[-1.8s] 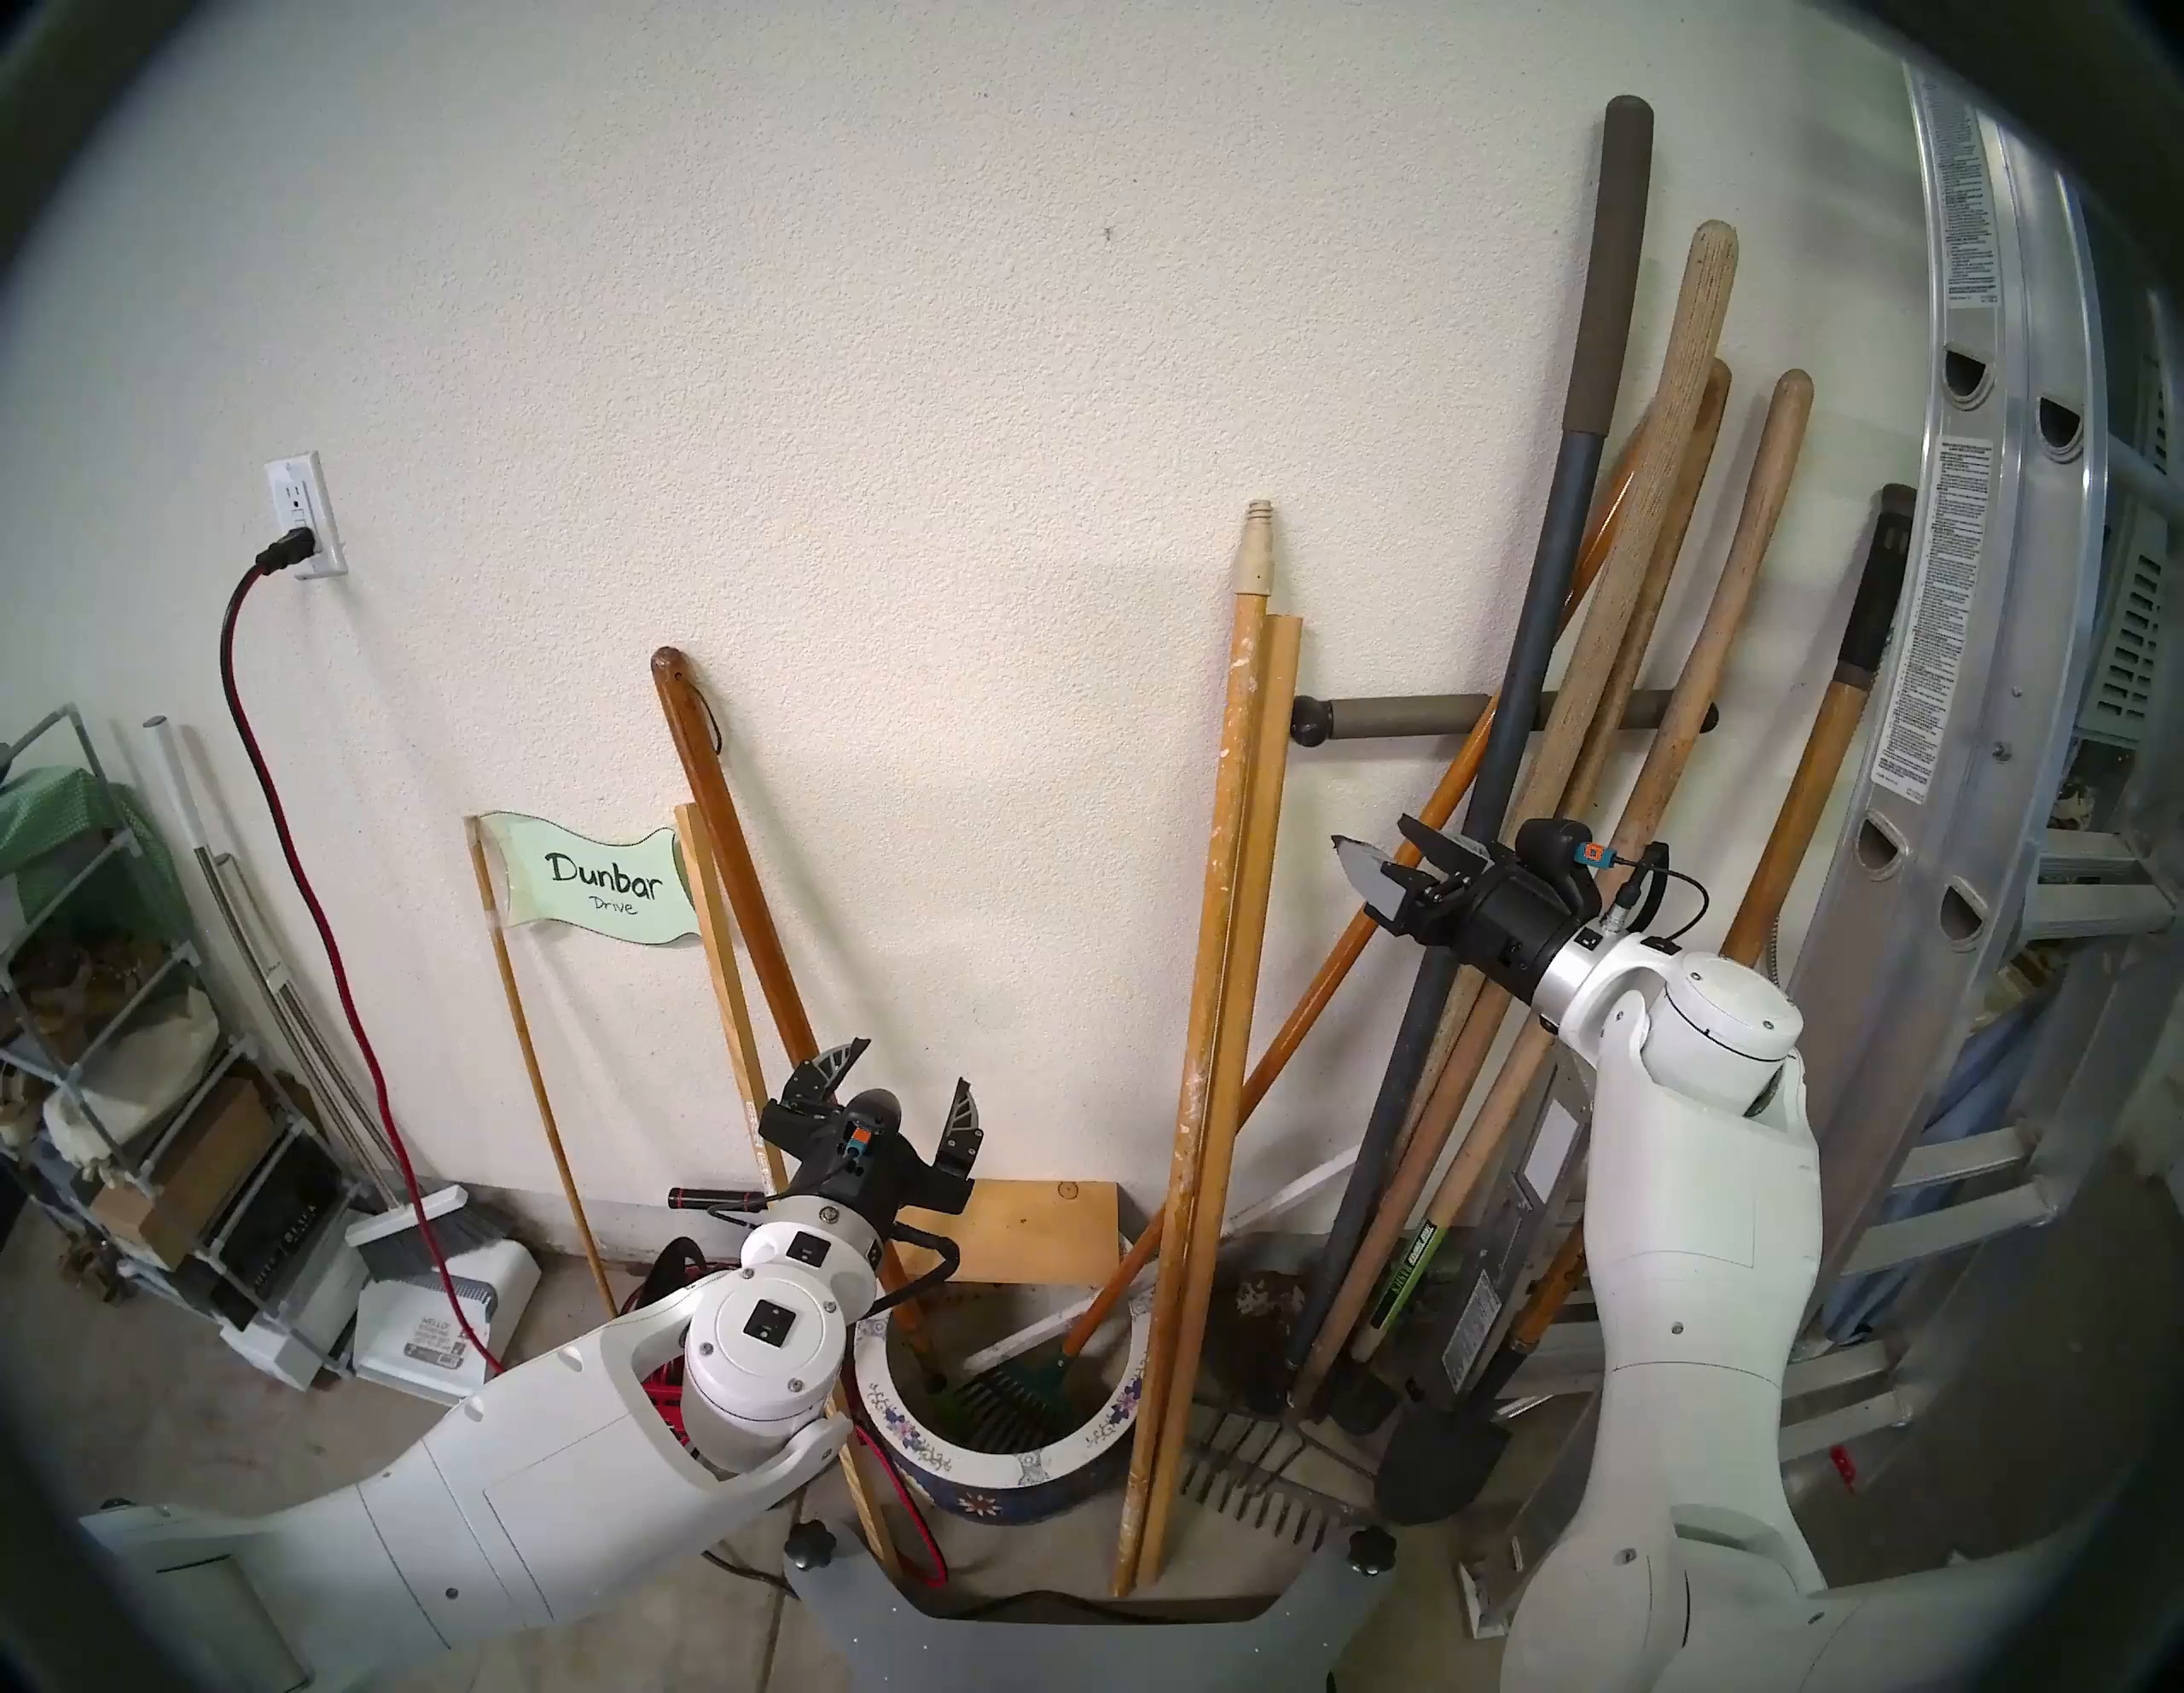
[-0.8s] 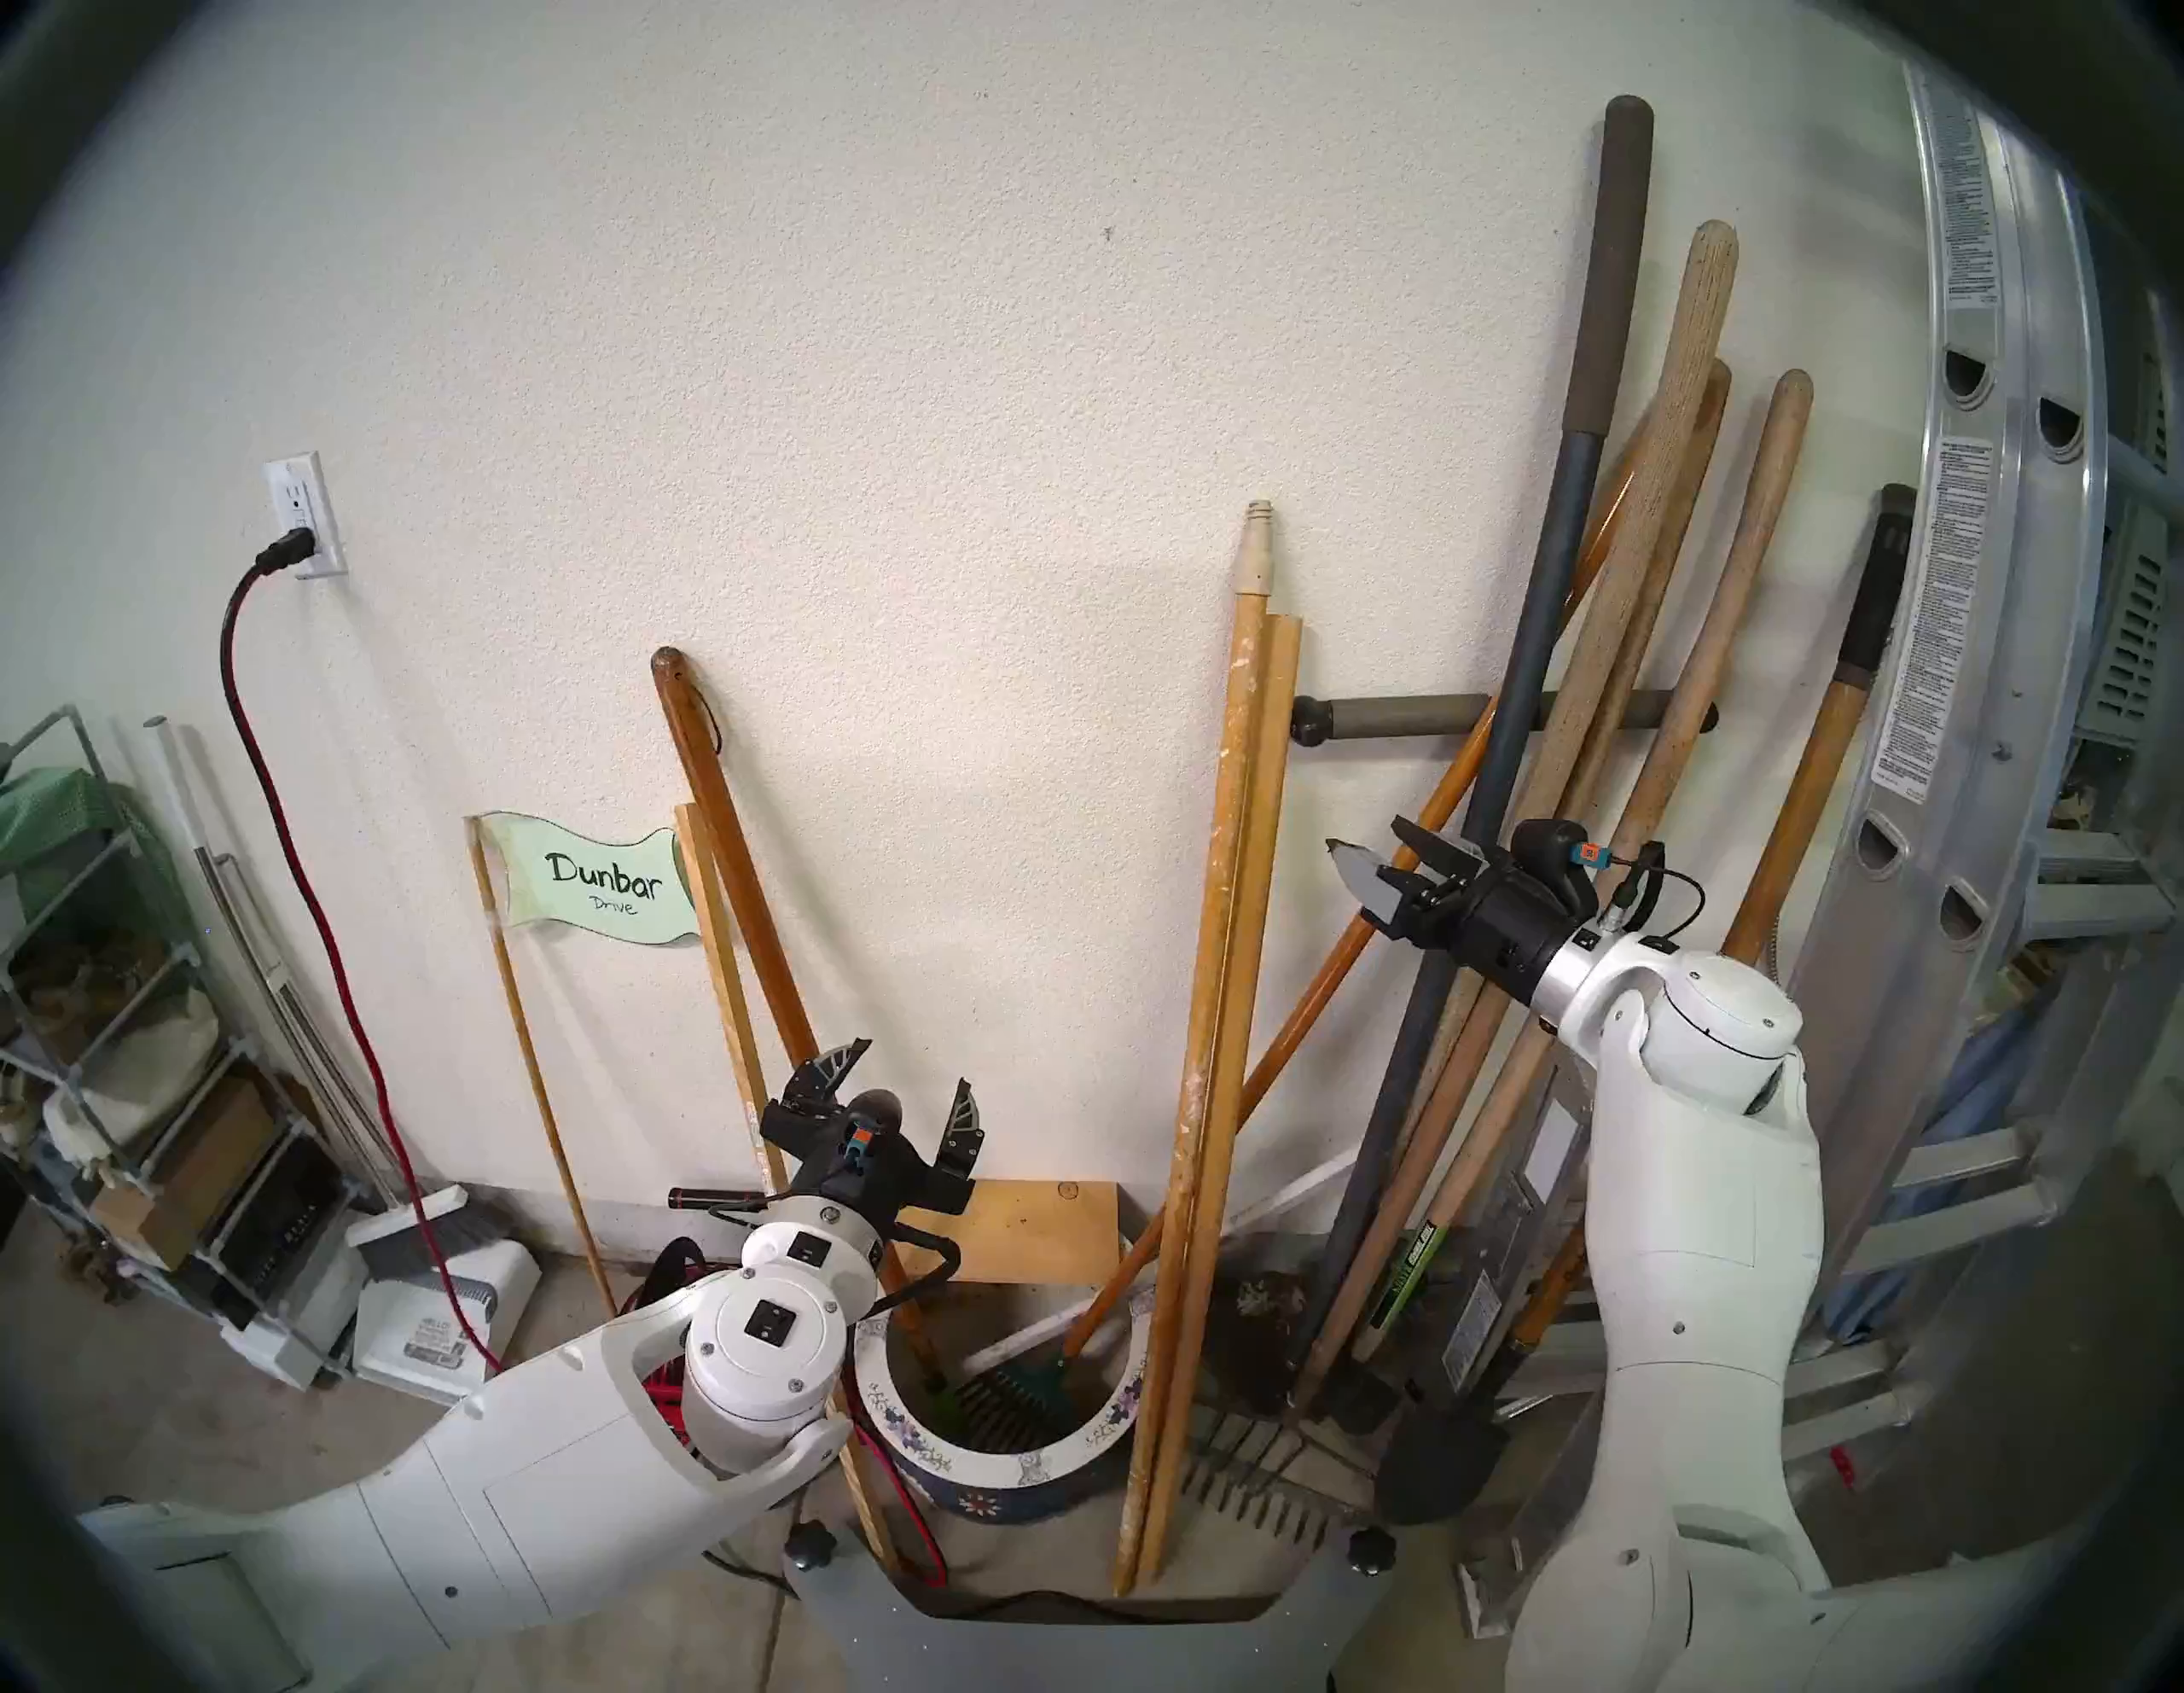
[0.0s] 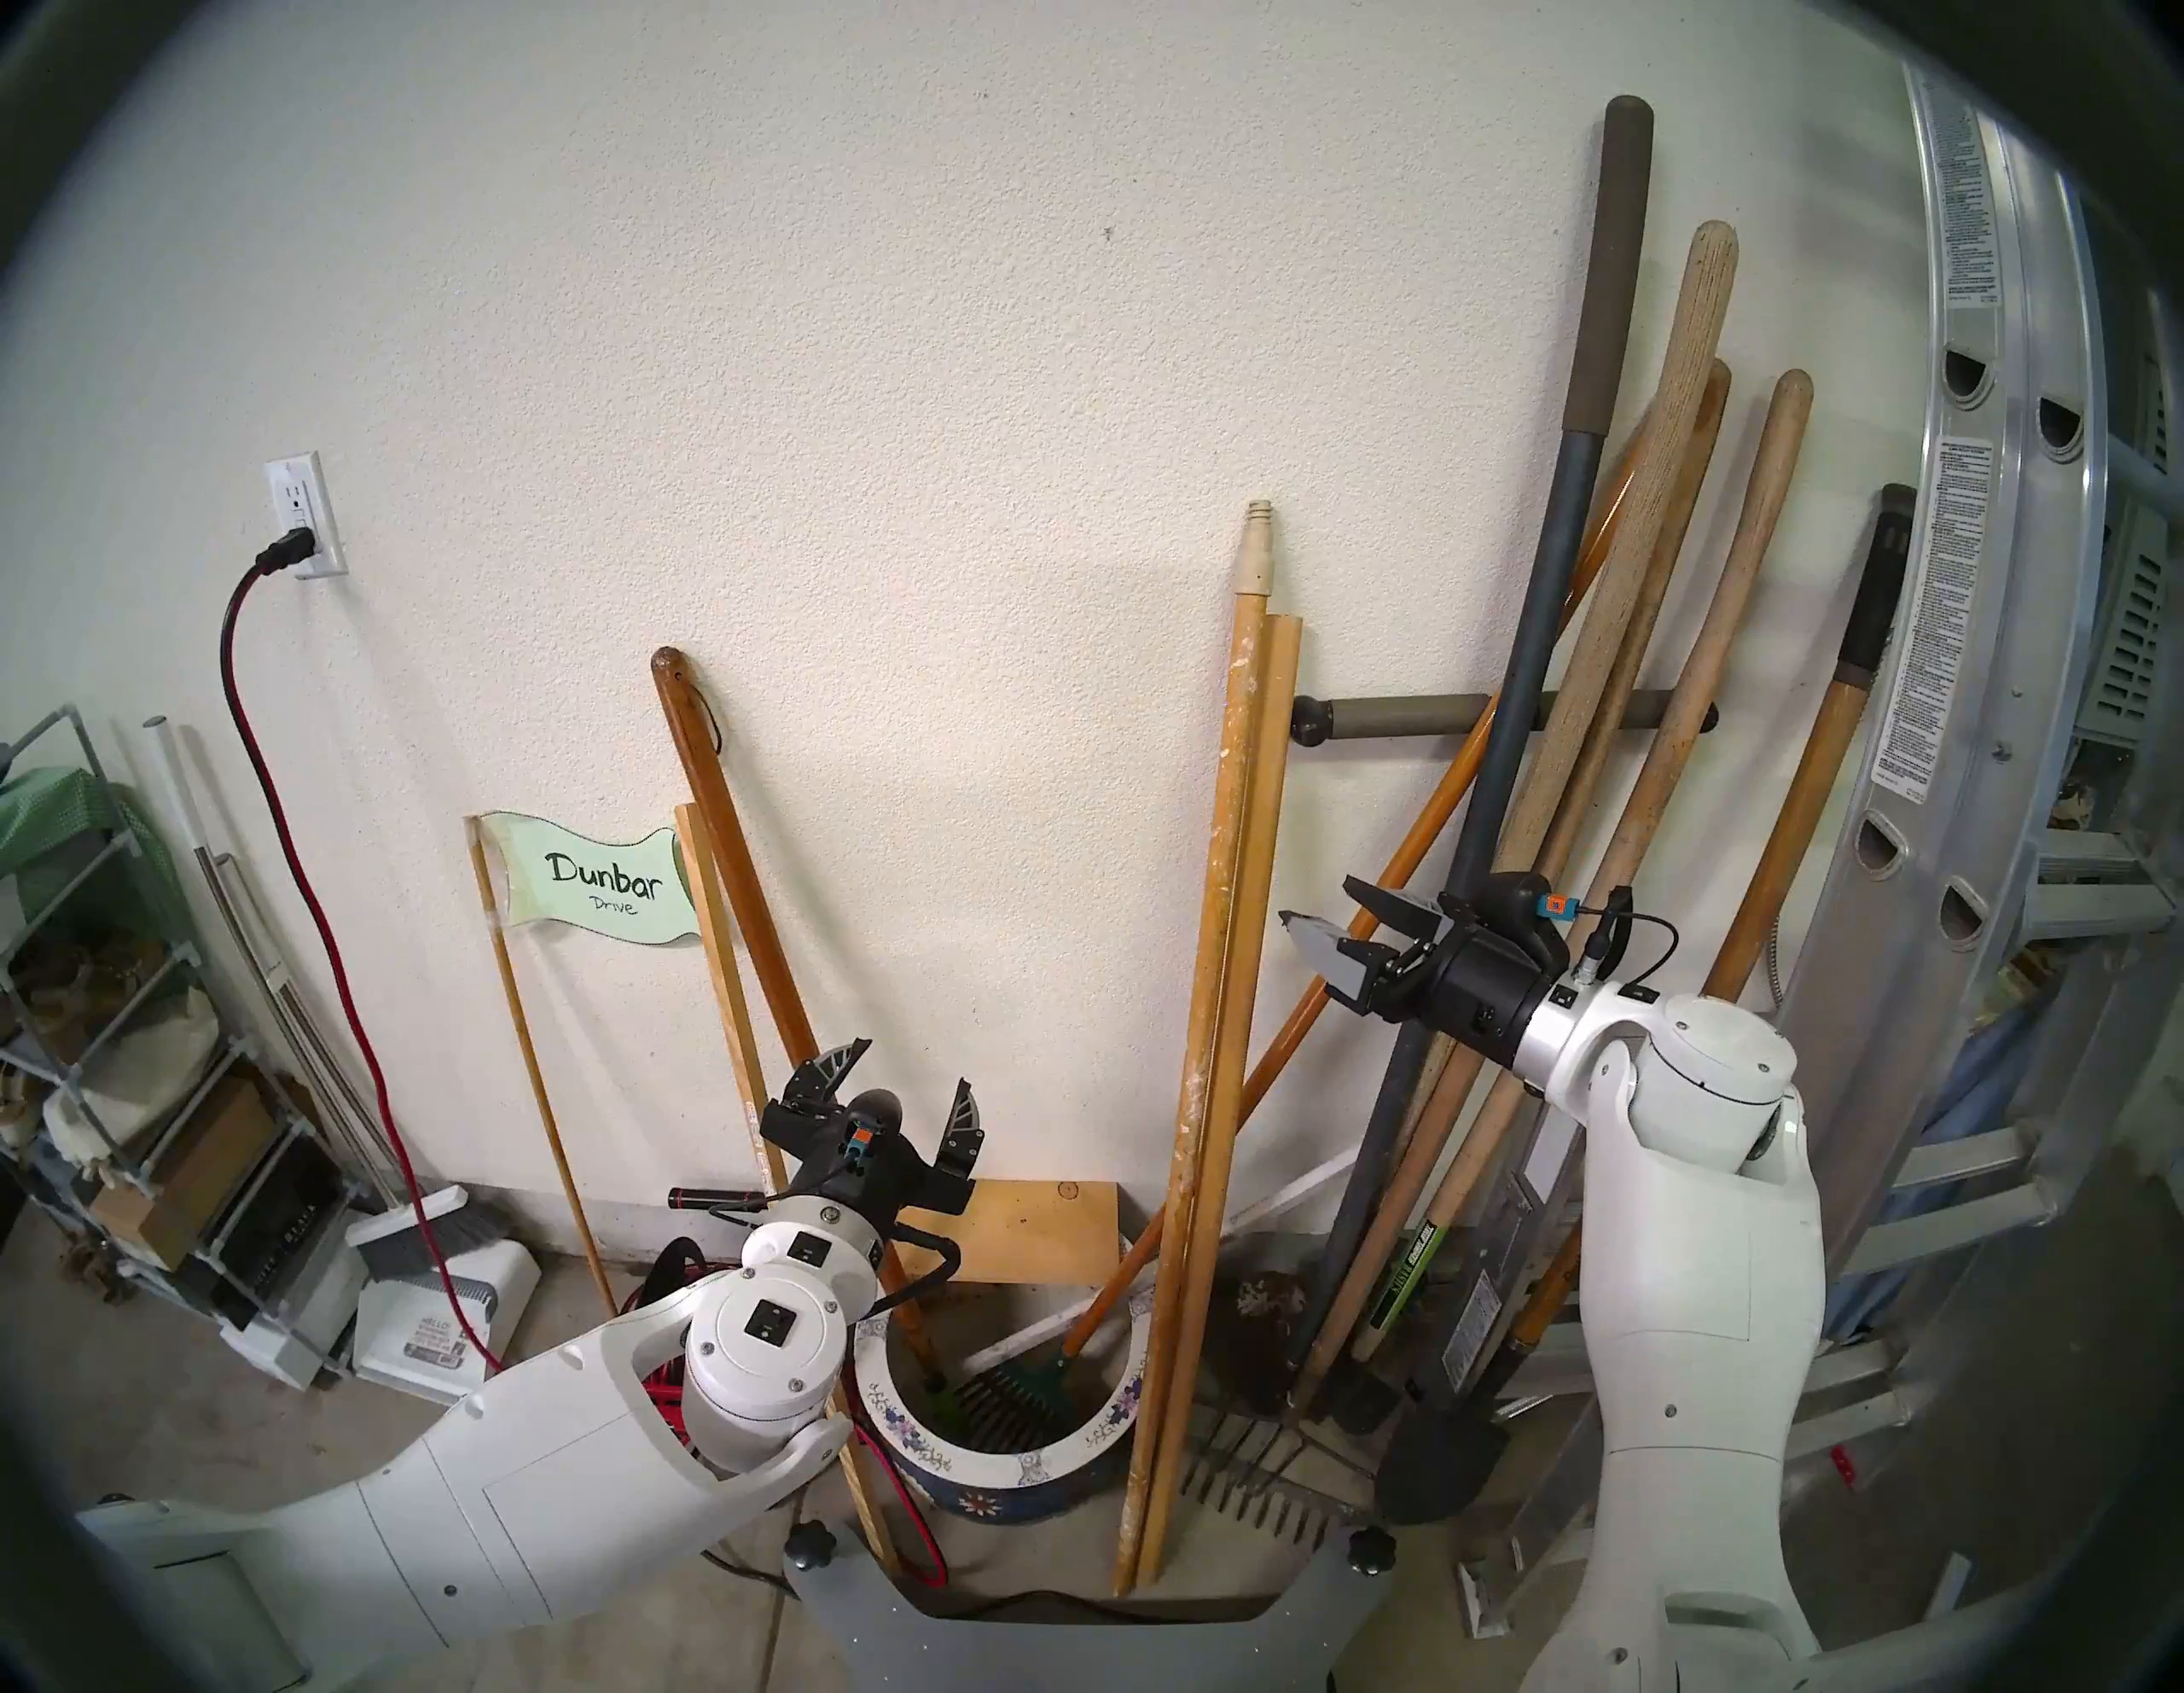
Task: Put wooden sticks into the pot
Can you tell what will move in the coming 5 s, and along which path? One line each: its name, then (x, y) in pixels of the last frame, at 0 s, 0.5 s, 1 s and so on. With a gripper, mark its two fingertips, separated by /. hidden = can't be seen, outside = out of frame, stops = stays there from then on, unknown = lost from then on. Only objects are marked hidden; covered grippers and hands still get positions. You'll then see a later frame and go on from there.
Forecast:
robot's right gripper: (1345, 897)/(1283, 923) (1297, 946)/(1233, 972) (1248, 963)/(1215, 978) (1252, 953)/(1187, 983) (1237, 972)/(1173, 999) (1223, 972)/(1159, 996) (1216, 967)/(1152, 991) (1223, 951)/(1157, 976) (1221, 968)/(1154, 989) (1197, 962)/(1130, 983) (1165, 961)/(1136, 971)

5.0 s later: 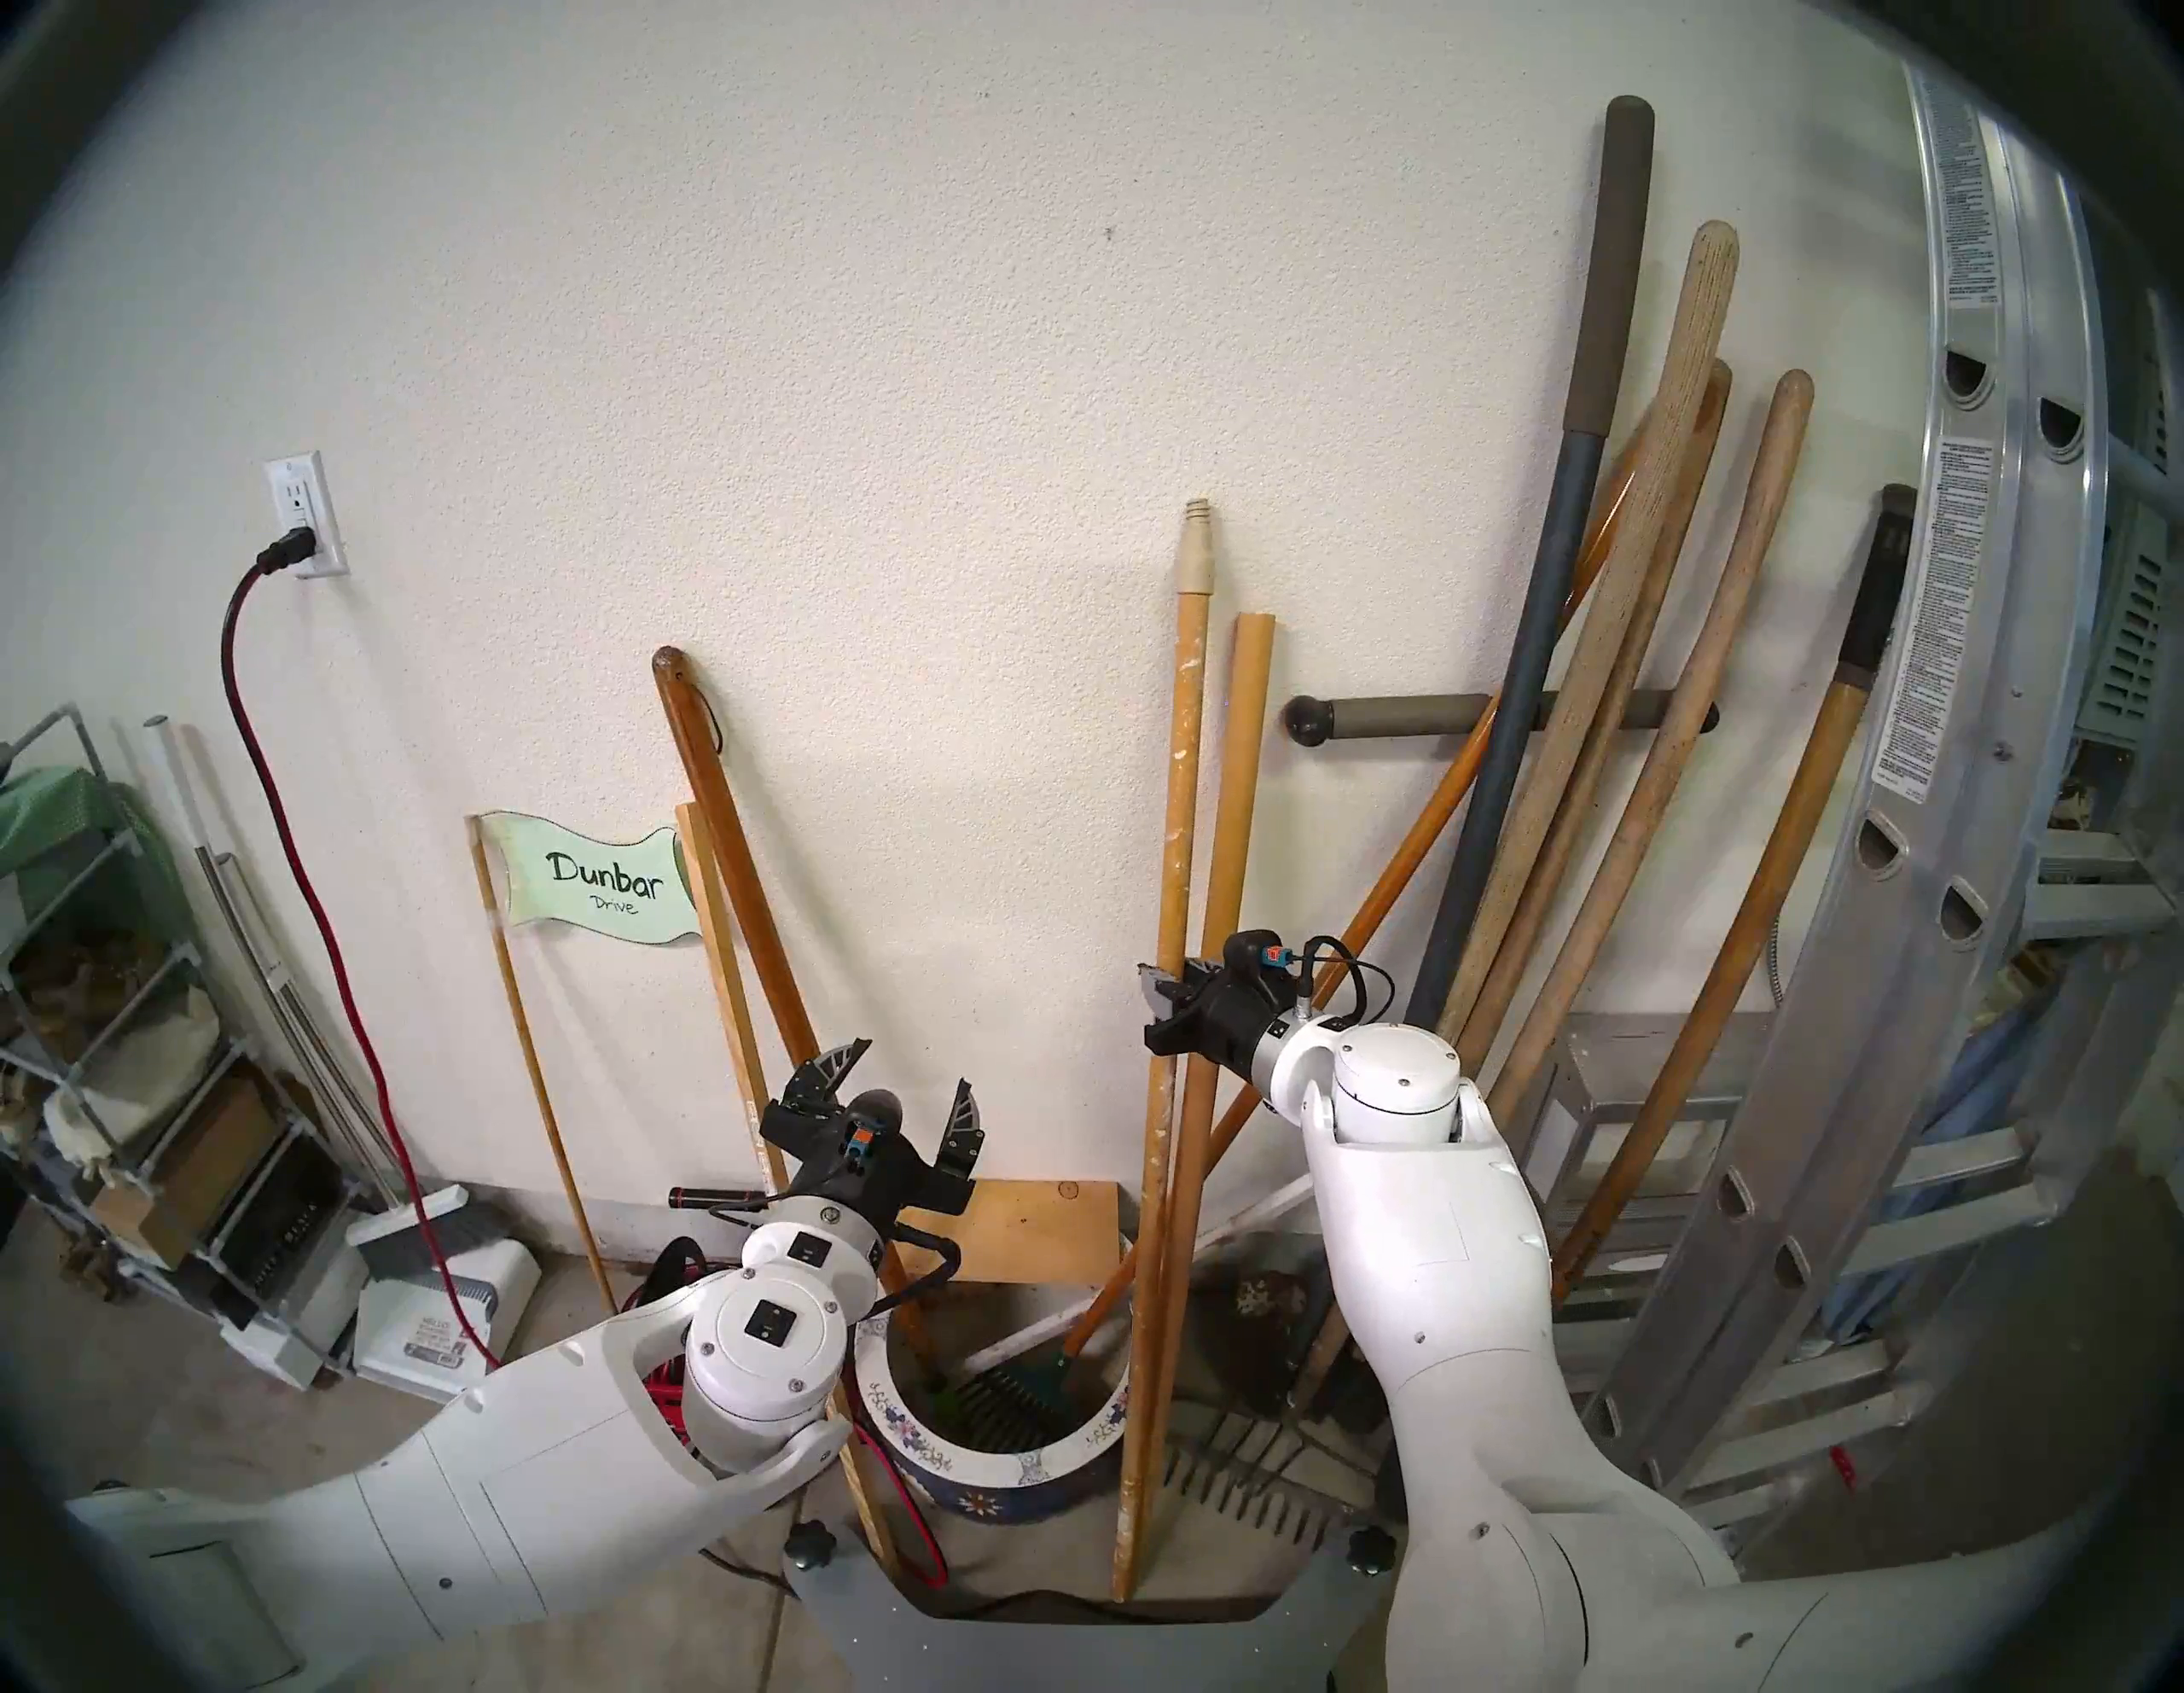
wooden stick with threaded tip: (1164, 1034) (1170, 1034) (1177, 981) (1190, 911) (1195, 836) (1158, 795) (1102, 767) (1054, 750) (1020, 750) (991, 759) (996, 749)
robot's left gripper: (870, 1045)/(963, 1083) (870, 1045)/(963, 1082) (870, 1045)/(963, 1082) (870, 1045)/(964, 1083) (865, 1037)/(960, 1075) (848, 1030)/(949, 1076) (824, 1049)/(926, 1099) (852, 1071)/(947, 1126) (893, 1048)/(980, 1102) (933, 1029)/(1017, 1081) (952, 995)/(1022, 1035)
robot's right gripper: (1165, 961)/(1136, 971) (1157, 963)/(1146, 967) (1172, 941)/(1162, 944) (1155, 892)/(1145, 898) (1157, 835)/(1148, 841) (1119, 791)/(1110, 798) (1047, 773)/(1038, 780) (1005, 755)/(996, 763) (965, 763)/(957, 770) (932, 780)/(925, 788) (928, 798)/(921, 807)

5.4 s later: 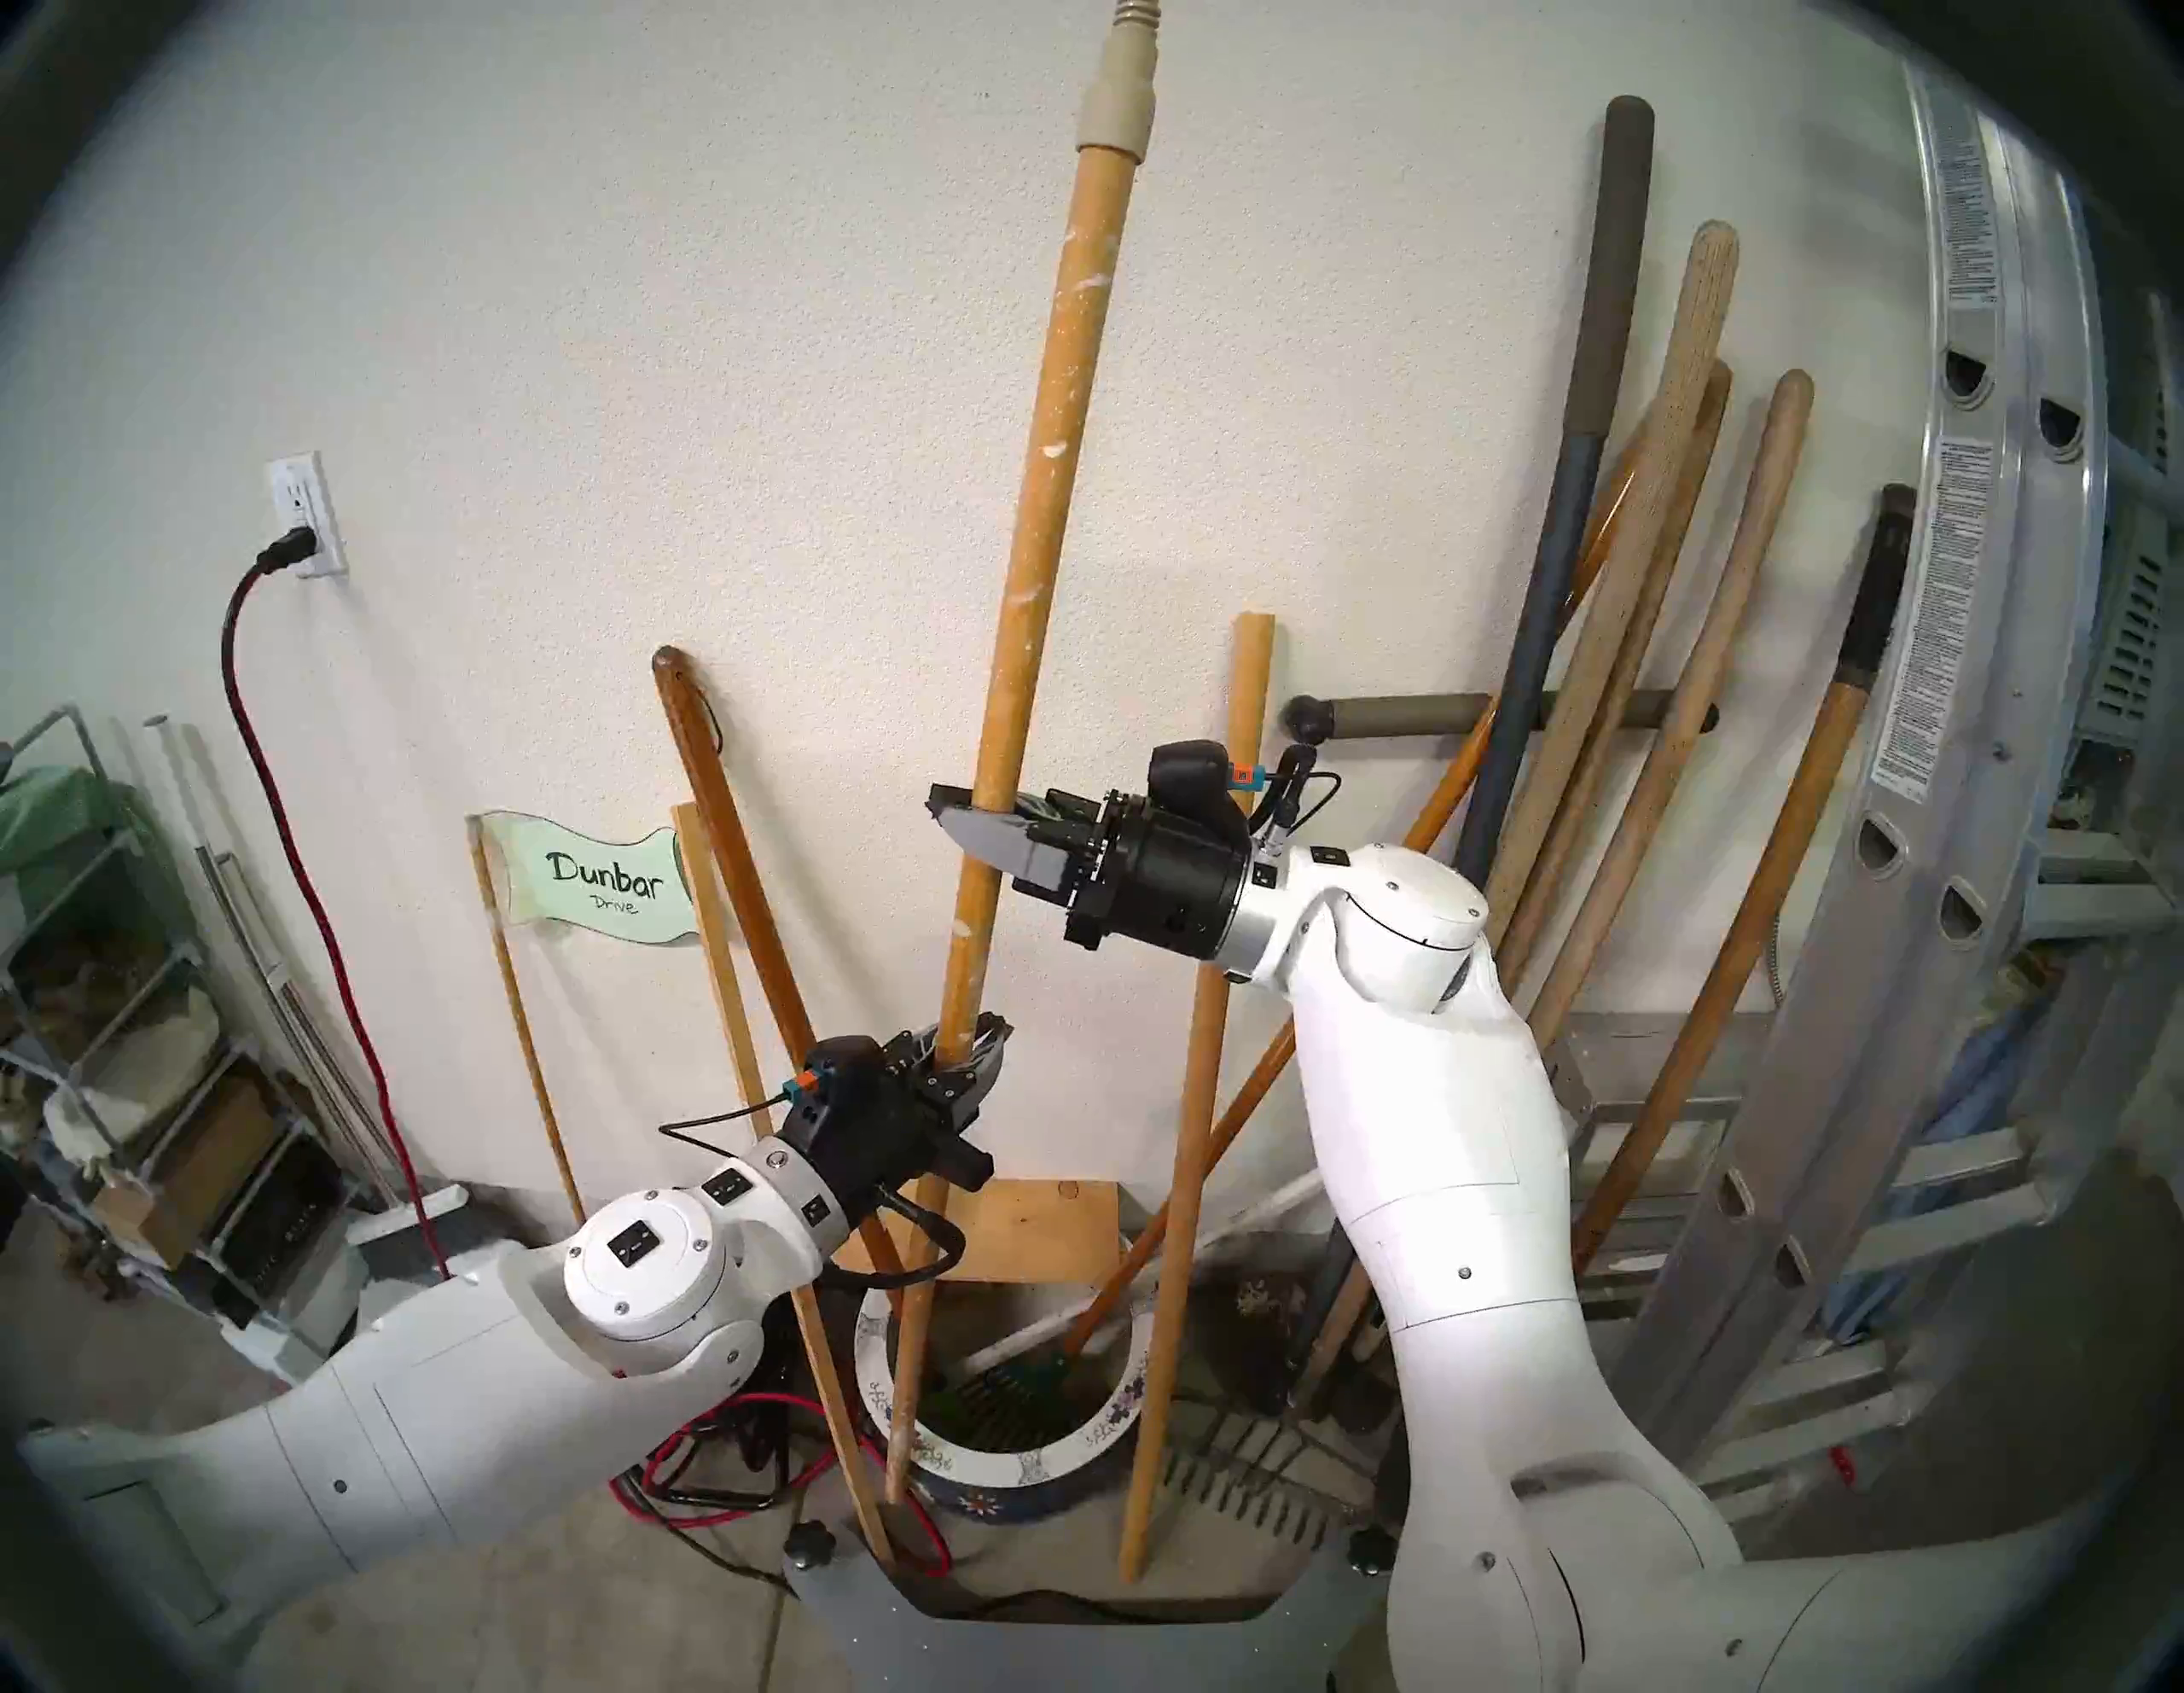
wooden stick with threaded tip: (1000, 741) (978, 730) (955, 720) (924, 691) (880, 635) (902, 651) (863, 670) (874, 729) (901, 799) (925, 846) (936, 877)
robot's left gripper: (994, 1015)/(1014, 1026) (981, 972)/(1004, 980) (968, 903)/(992, 911) (951, 867)/(977, 875) (930, 818)/(957, 826) (930, 836)/(956, 844) (908, 874)/(933, 878) (938, 950)/(961, 956) (919, 980)/(940, 983) (939, 1008)/(958, 1010) (948, 1037)/(966, 1040)
robot's right gripper: (935, 799)/(928, 808) (919, 731)/(895, 762) (951, 704)/(910, 747) (1025, 673)/(980, 706) (1098, 696)/(1052, 723) (1147, 720)/(1101, 745) (1151, 714)/(1105, 743) stops

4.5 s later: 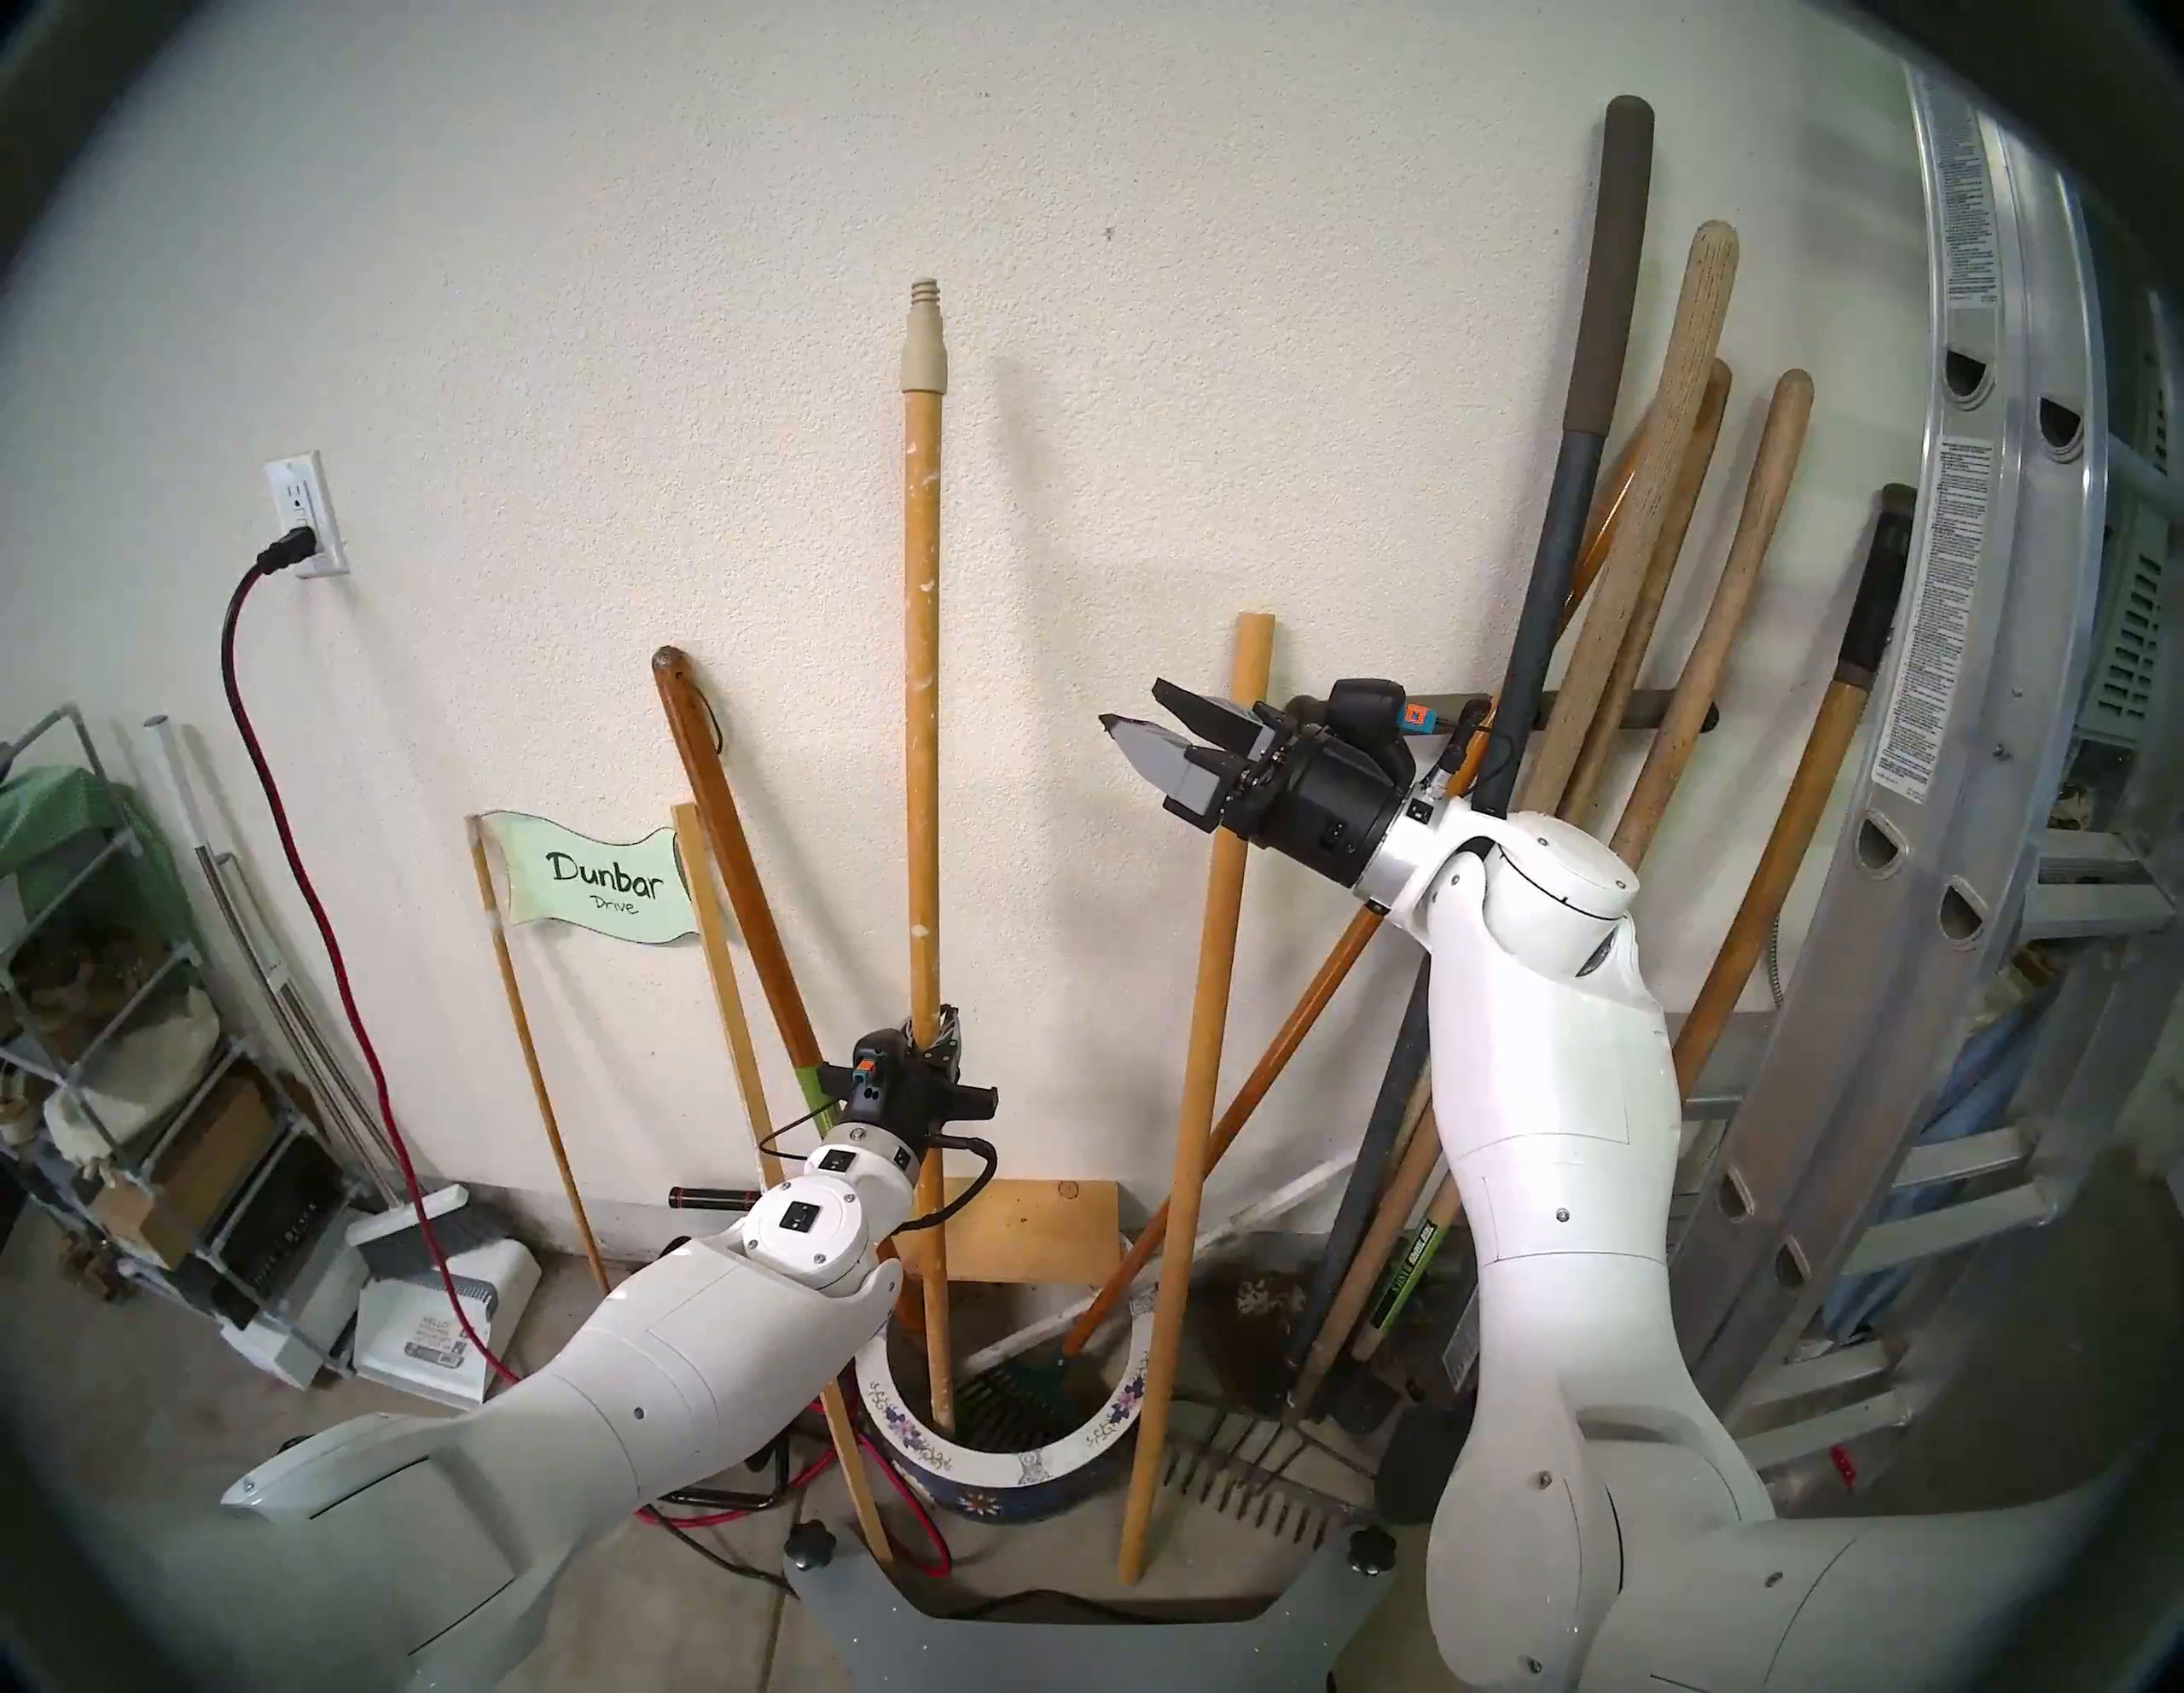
wooden stick with threaded tip: (925, 846) (936, 877) (946, 903) stops
robot's left gripper: (939, 1008)/(958, 1010) (948, 1037)/(966, 1040) (959, 1050)/(977, 1053) (963, 1045)/(982, 1048) (949, 1044)/(1002, 1054) (937, 1029)/(1011, 1042) (940, 1037)/(1014, 1056) (931, 1014)/(1006, 1037) (922, 1005)/(999, 1031) (911, 1004)/(990, 1034) (904, 994)/(985, 1029)

